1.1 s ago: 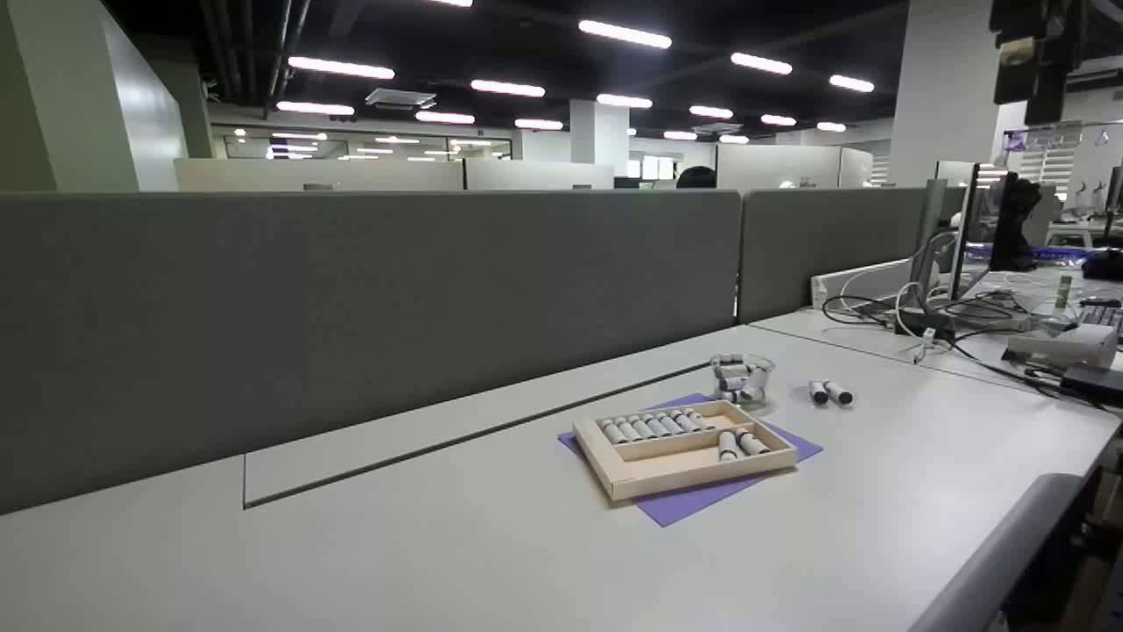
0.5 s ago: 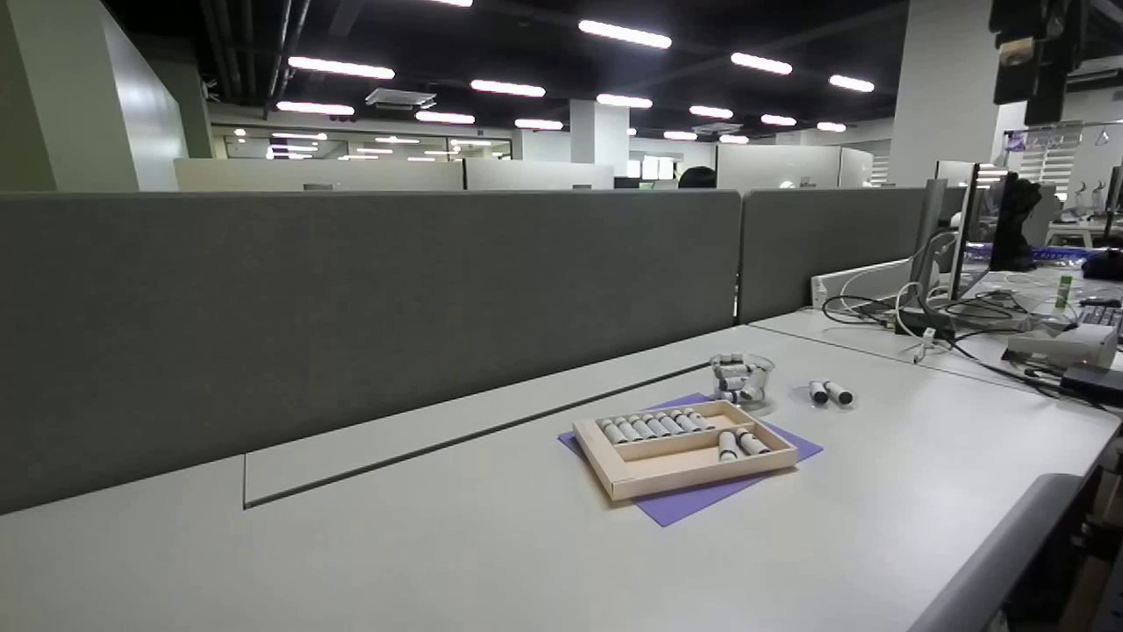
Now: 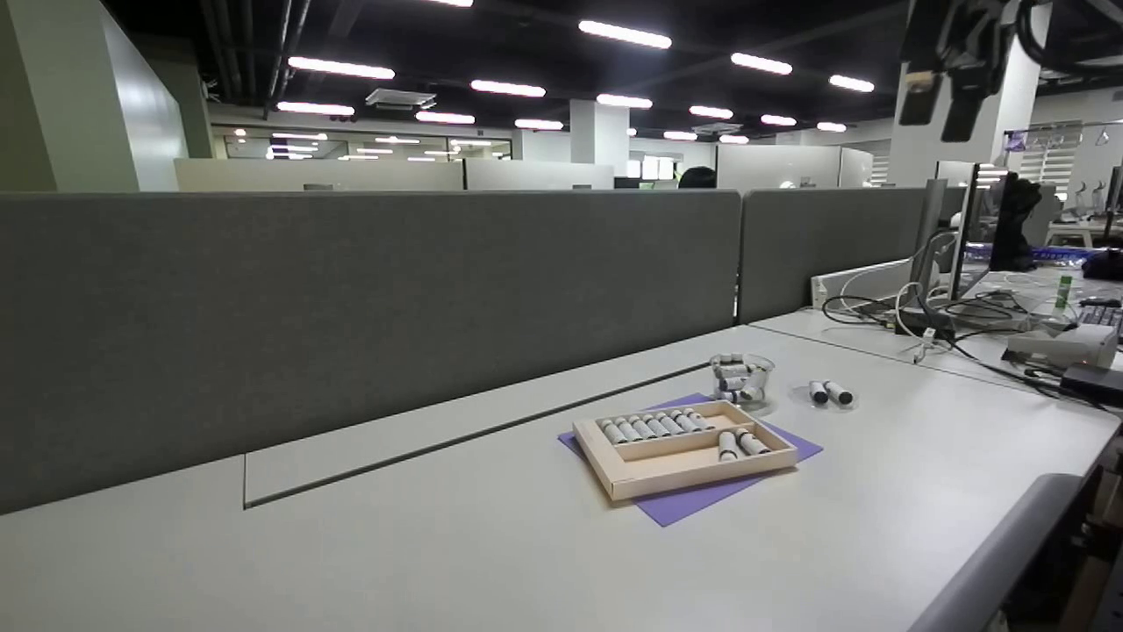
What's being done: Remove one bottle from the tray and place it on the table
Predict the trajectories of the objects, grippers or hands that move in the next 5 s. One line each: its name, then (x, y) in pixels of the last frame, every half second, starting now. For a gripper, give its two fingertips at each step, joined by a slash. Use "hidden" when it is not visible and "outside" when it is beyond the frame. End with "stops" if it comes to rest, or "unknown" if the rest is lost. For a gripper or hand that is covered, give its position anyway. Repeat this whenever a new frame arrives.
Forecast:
gripper: (952, 137)/(917, 122) (806, 224)/(756, 220) (744, 304)/(686, 305) (740, 309)/(681, 310) (734, 318)/(676, 319) (733, 378)/(675, 379) (740, 428)/(684, 432) (725, 438)/(670, 445) (735, 438)/(680, 447) (745, 444)/(689, 455) (736, 454)/(692, 463)

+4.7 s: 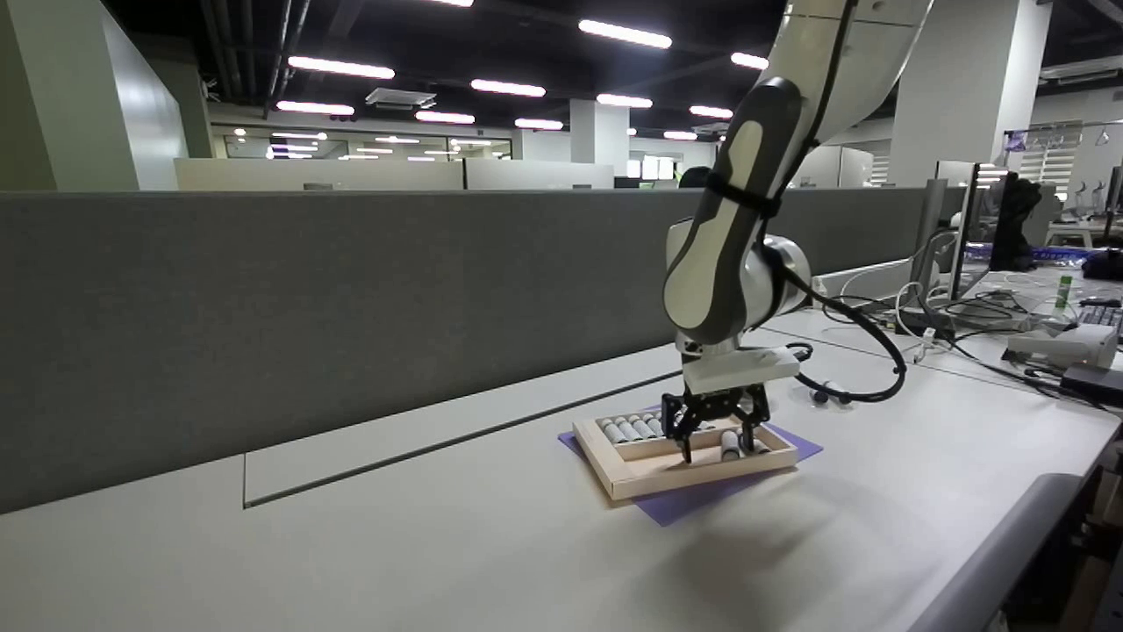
small white bottle: (730, 448) (710, 451) (711, 449) (712, 446) (712, 446) (712, 446) (711, 443) (716, 434) (727, 391) (776, 374) (809, 391)
gripper: (745, 447)/(689, 459) (725, 457)/(695, 463) (722, 461)/(708, 464) (727, 452)/(694, 459) (739, 438)/(684, 448) (735, 438)/(689, 446) (719, 445)/(703, 447) (723, 444)/(711, 446) (726, 394)/(713, 395) (780, 374)/(768, 374) (820, 393)/(808, 393)

